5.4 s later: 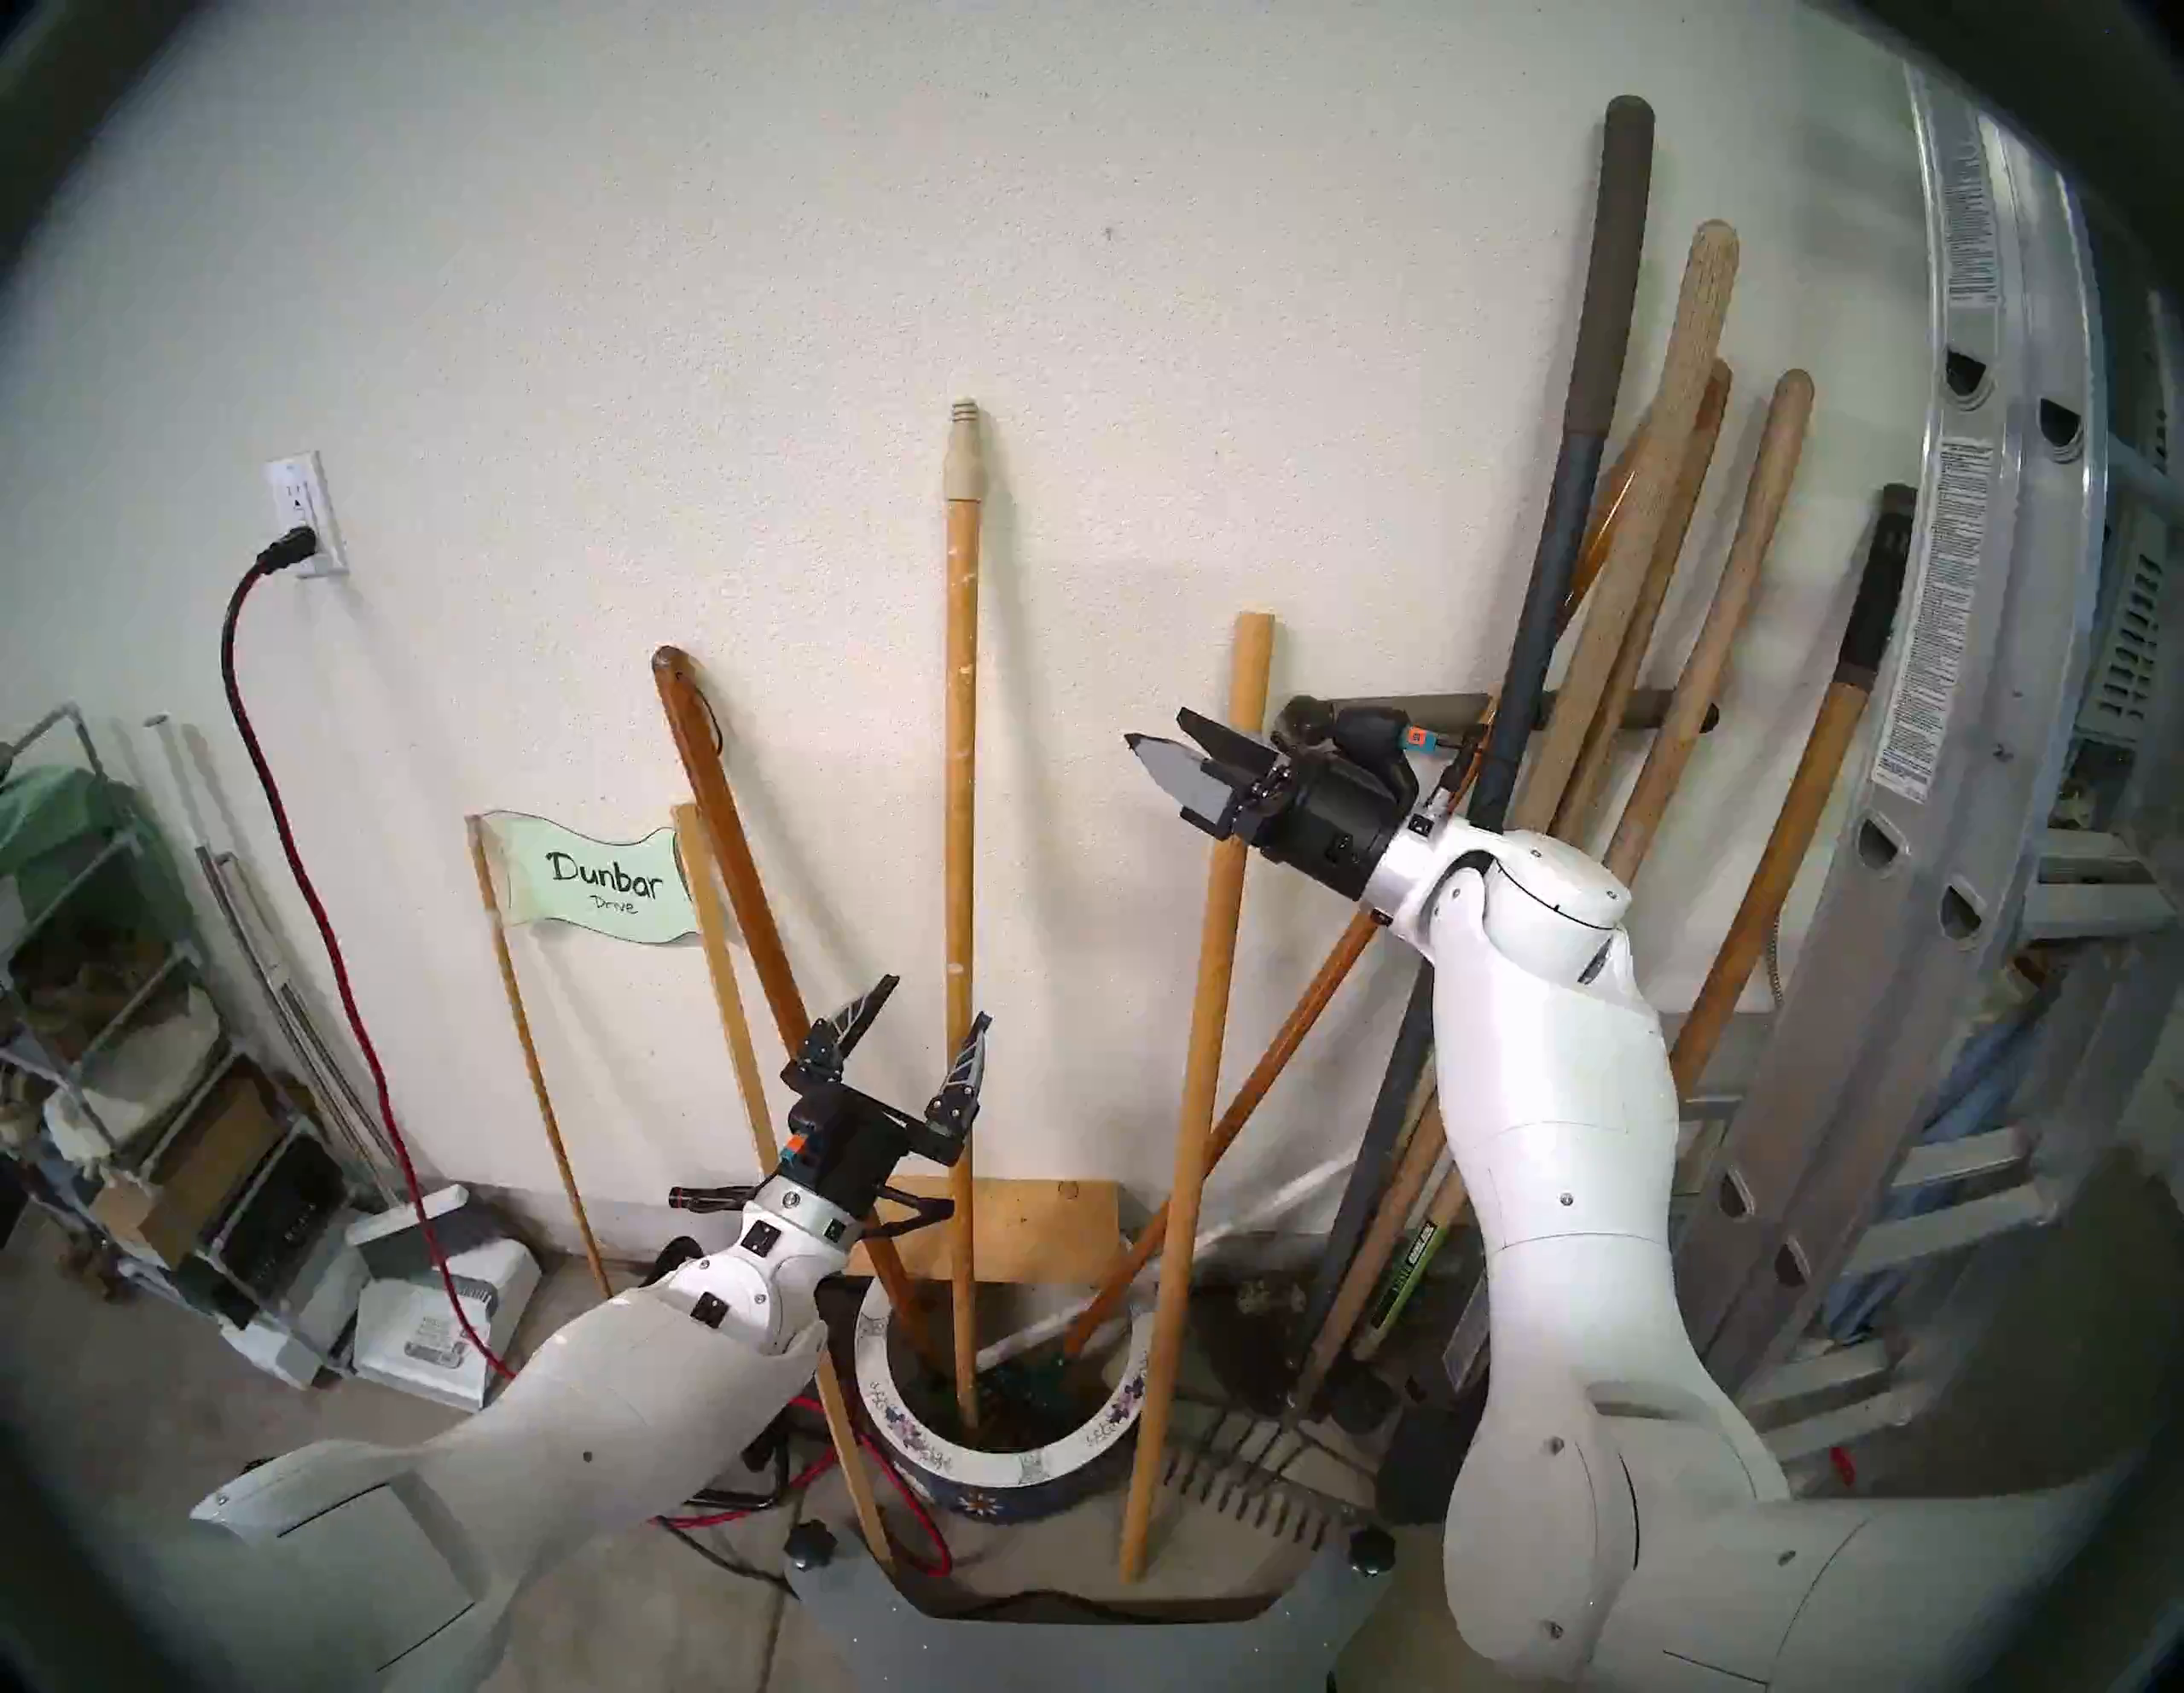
plain wooden dowel: (1198, 1082) (1198, 1082) (1198, 1082) (1198, 1082) (1198, 1082) (1198, 1082) (1198, 1082) (1198, 1082) (1198, 1082) (1210, 1026) (1221, 969)
robot's left gripper: (896, 980)/(980, 1016) (942, 1040)/(1026, 1085) (946, 1102)/(1031, 1153) (925, 1095)/(1016, 1147) (905, 1095)/(1004, 1145) (870, 1096)/(978, 1143) (824, 1135)/(938, 1183) (838, 1128)/(950, 1179) (834, 1126)/(948, 1177) (822, 1128)/(939, 1179) (845, 1148)/(960, 1199)
robot's right gripper: (1183, 722)/(1135, 737) (1204, 719)/(1155, 735) (1200, 781)/(1153, 799) (1180, 893)/(1132, 913) (1218, 909)/(1167, 935) (1235, 933)/(1178, 968) (1277, 943)/(1216, 973) (1246, 934)/(1185, 961) (1206, 935)/(1187, 943) (1194, 932)/(1181, 939) (1200, 874)/(1190, 881)

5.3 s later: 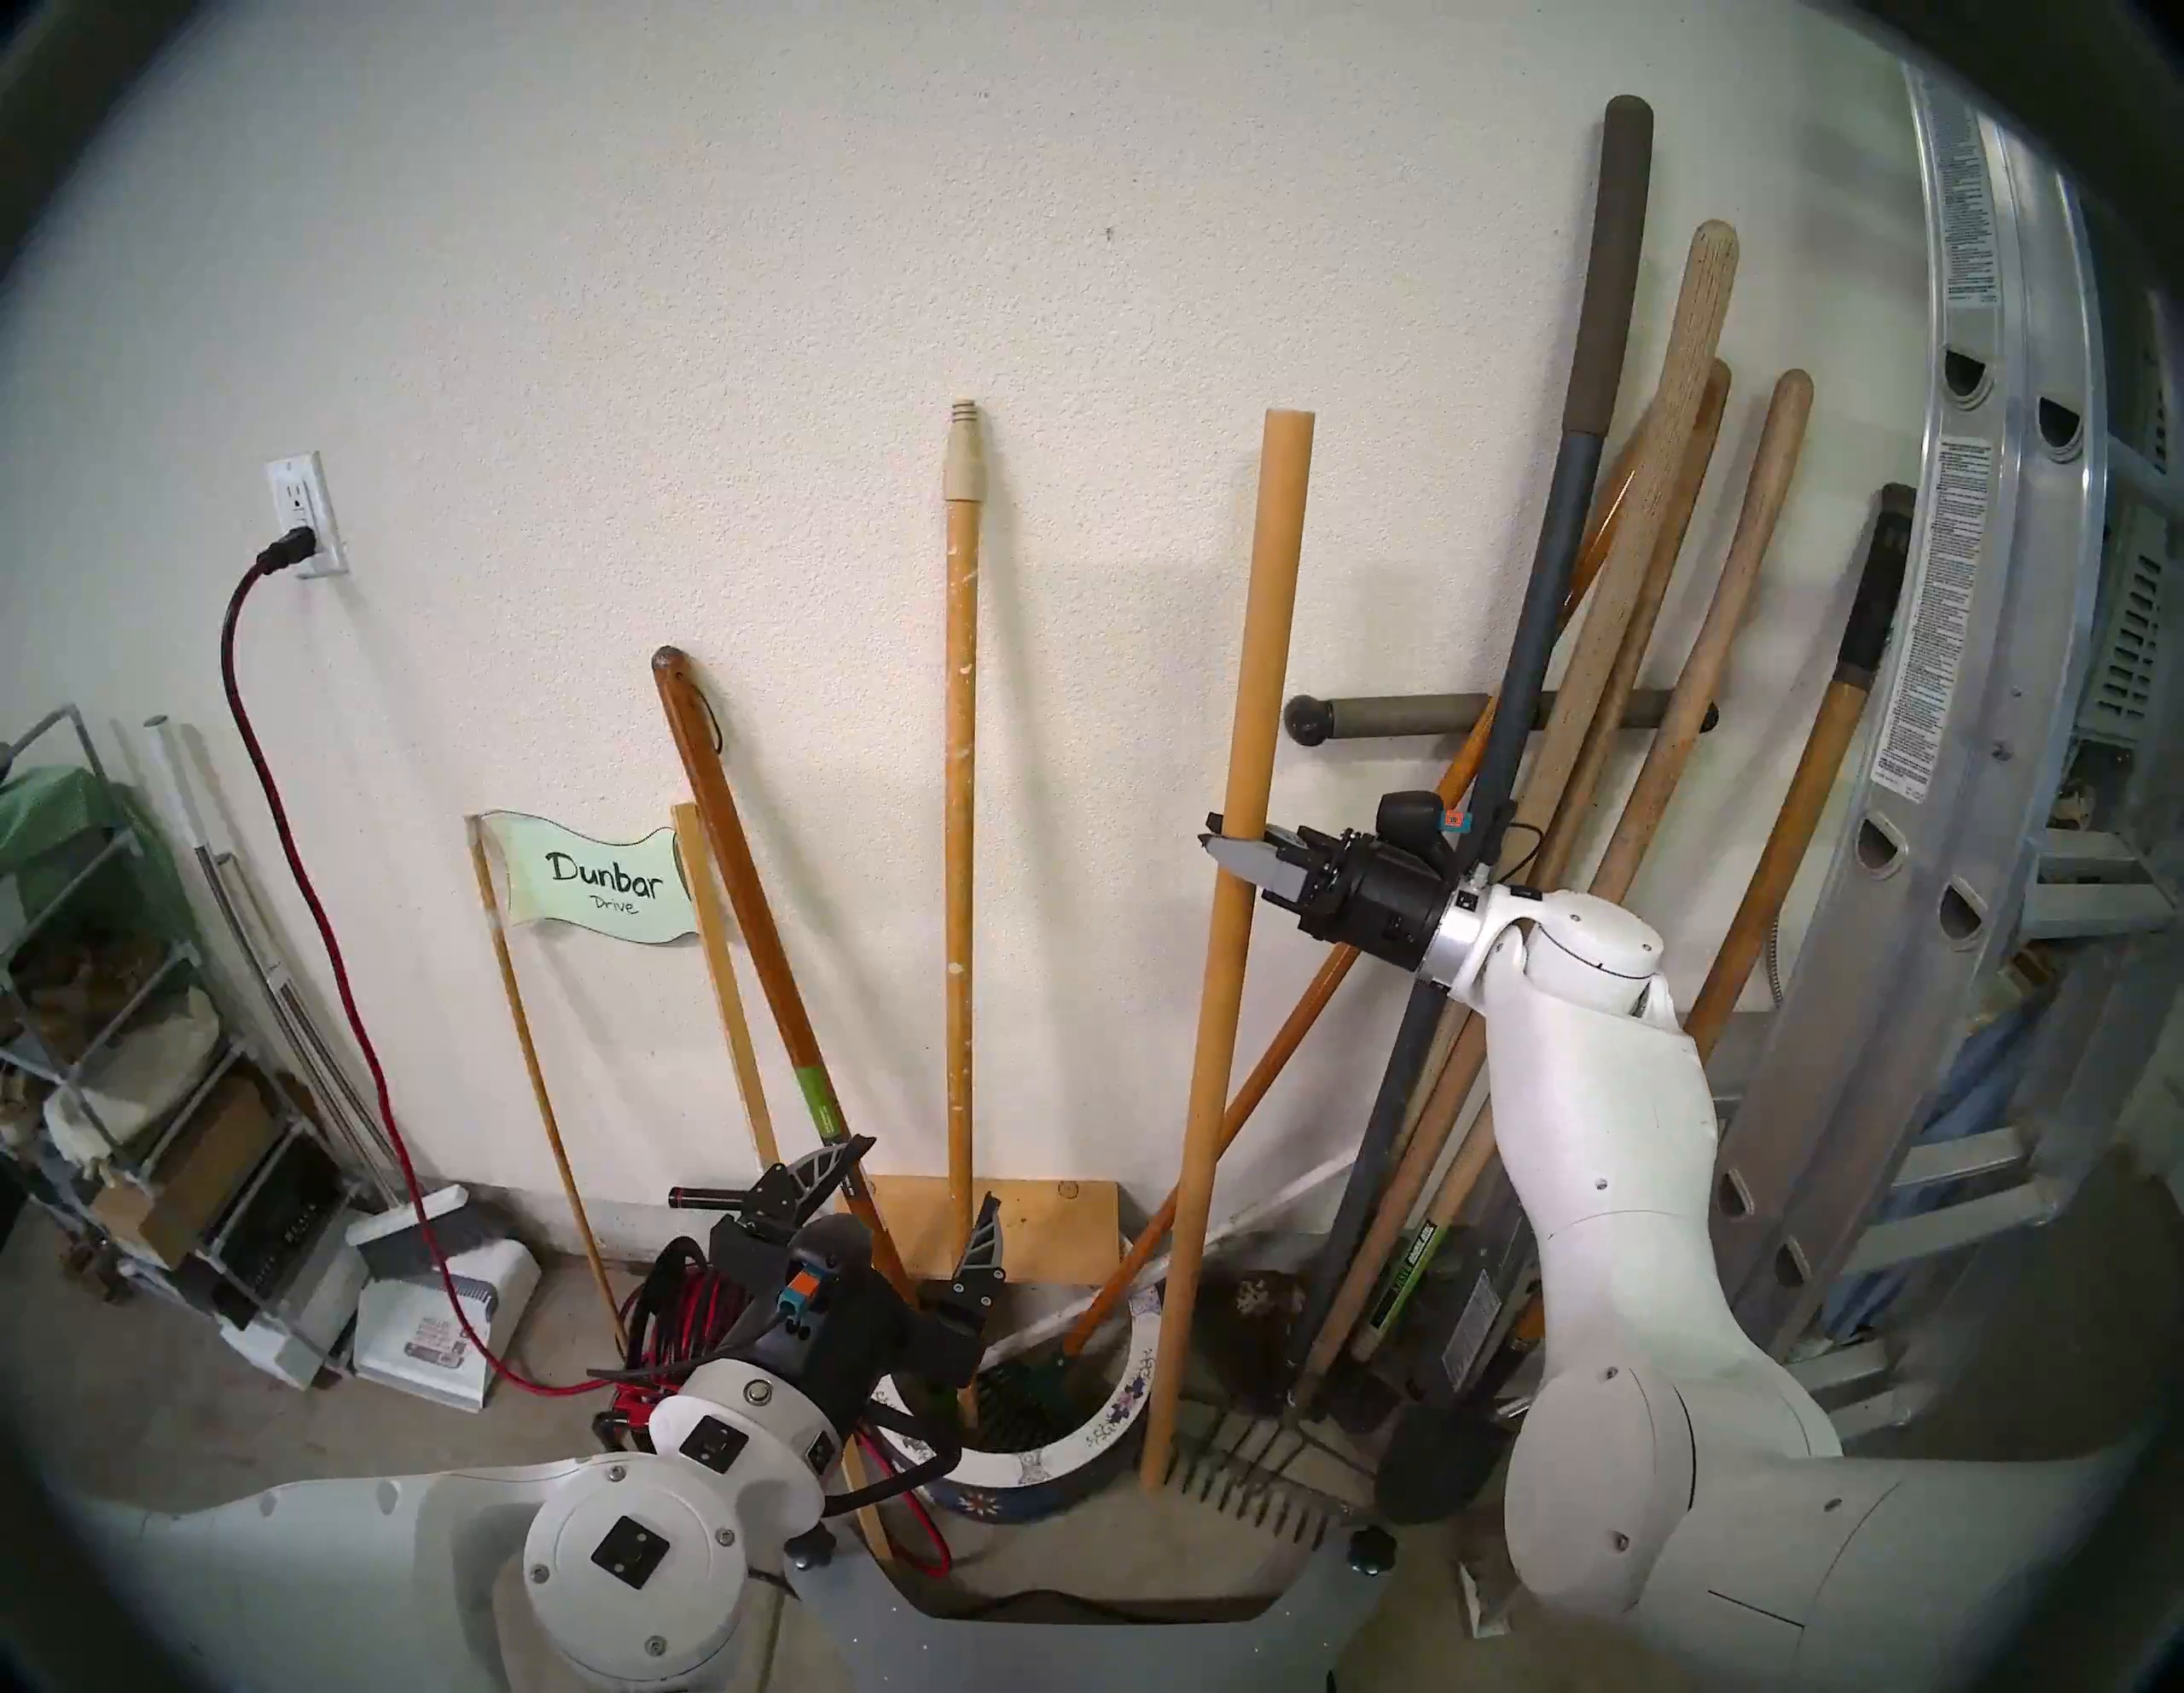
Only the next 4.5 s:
plain wooden dowel: (1228, 935) (1232, 846) (1215, 785) (1149, 801) (1083, 817) (1032, 828) (1039, 822) (1031, 817) (965, 808) (870, 771)
robot's left gripper: (882, 1140)/(998, 1194) (952, 1127)/(1069, 1190) (976, 1061)/(1096, 1123) (964, 1070)/(1080, 1128) (942, 1070)/(1054, 1124) (990, 1068)/(1097, 1125) (1047, 1047)/(1075, 1061) (1035, 1042)/(1067, 1055) (985, 1052)/(1019, 1064) (949, 1070)/(983, 1081)
robot's right gripper: (1215, 819)/(1207, 826) (1216, 712)/(1211, 718) (1202, 624)/(1193, 625) (1112, 621)/(1102, 620) (1026, 670)/(1016, 669) (994, 684)/(987, 685) (1003, 706)/(997, 708) (1005, 700)/(999, 703) (1005, 687)/(986, 697) (1078, 656)/(1059, 663)

